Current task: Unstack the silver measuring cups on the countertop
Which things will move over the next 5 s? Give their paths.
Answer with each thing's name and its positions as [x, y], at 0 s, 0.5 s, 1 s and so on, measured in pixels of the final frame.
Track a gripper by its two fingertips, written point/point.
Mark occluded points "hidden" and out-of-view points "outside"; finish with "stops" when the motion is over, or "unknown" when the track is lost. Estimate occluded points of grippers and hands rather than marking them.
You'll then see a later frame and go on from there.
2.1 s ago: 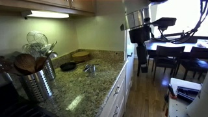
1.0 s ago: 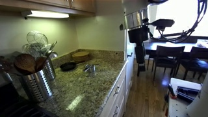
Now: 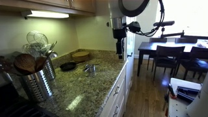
gripper: [122, 51]/[120, 58] [115, 49]/[114, 55] [114, 51]/[113, 57] [110, 54]/[108, 61] [105, 56]/[103, 63] [101, 57]/[99, 64] [103, 58]/[102, 65] [101, 58]/[100, 65] [99, 58]/[98, 65] [97, 60]/[97, 66] [98, 63]/[98, 67]

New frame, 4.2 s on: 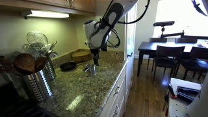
gripper: [98, 59]/[98, 65] [98, 61]/[97, 67] [98, 64]/[98, 67] [98, 65]/[98, 65] [99, 64]/[99, 65] [98, 63]/[98, 64] [97, 67]/[97, 68] [98, 67]/[98, 68] [98, 65]/[98, 65] [98, 64]/[98, 64] [98, 63]/[98, 63]

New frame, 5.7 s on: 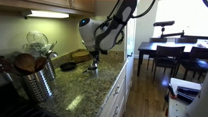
gripper: [98, 62]/[98, 62] [99, 60]/[99, 61] [99, 60]/[99, 61] [99, 60]/[99, 60] [99, 59]/[99, 60] [99, 57]/[99, 58] [99, 56]/[99, 58] [101, 57]/[99, 62] [104, 58]/[97, 65] [104, 60]/[95, 66] [103, 63]/[92, 67]

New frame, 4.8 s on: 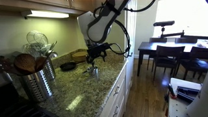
gripper: [103, 61]/[93, 66] [101, 66]/[91, 70] [100, 70]/[90, 73] [97, 73]/[92, 74] [95, 73]/[94, 74] [95, 73]/[95, 74] [97, 73]/[93, 74] [100, 69]/[91, 71] [101, 68]/[91, 70] [101, 69]/[91, 70] [100, 70]/[91, 71]

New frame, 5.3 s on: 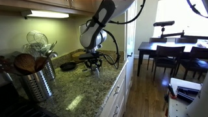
medium silver measuring cup: [94, 69] [97, 68] [97, 68] [96, 67] [95, 66] [93, 65] [90, 67] [87, 69] [87, 73] [87, 77] [87, 79]
small silver measuring cup: [94, 68] [97, 67] [97, 67] [96, 66] [95, 65] [93, 64] [90, 66] [87, 68] [87, 71] [87, 75] [87, 77]
gripper: [99, 71]/[93, 71] [98, 71]/[94, 71] [98, 71]/[94, 71] [97, 70]/[93, 70] [95, 68]/[92, 69] [94, 67]/[91, 67] [91, 68]/[88, 69] [87, 71]/[84, 72] [87, 75]/[83, 76] [88, 79]/[84, 80] [89, 81]/[85, 82]

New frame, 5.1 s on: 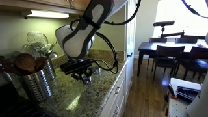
gripper: [89, 80]/[84, 82] [91, 78]/[81, 82] [94, 72]/[84, 78] [101, 65]/[94, 72] [101, 64]/[98, 71] [99, 65]/[99, 71] [98, 67]/[99, 73] [97, 69]/[98, 75] [97, 72]/[98, 76] [96, 73]/[97, 76] [96, 73]/[96, 75]

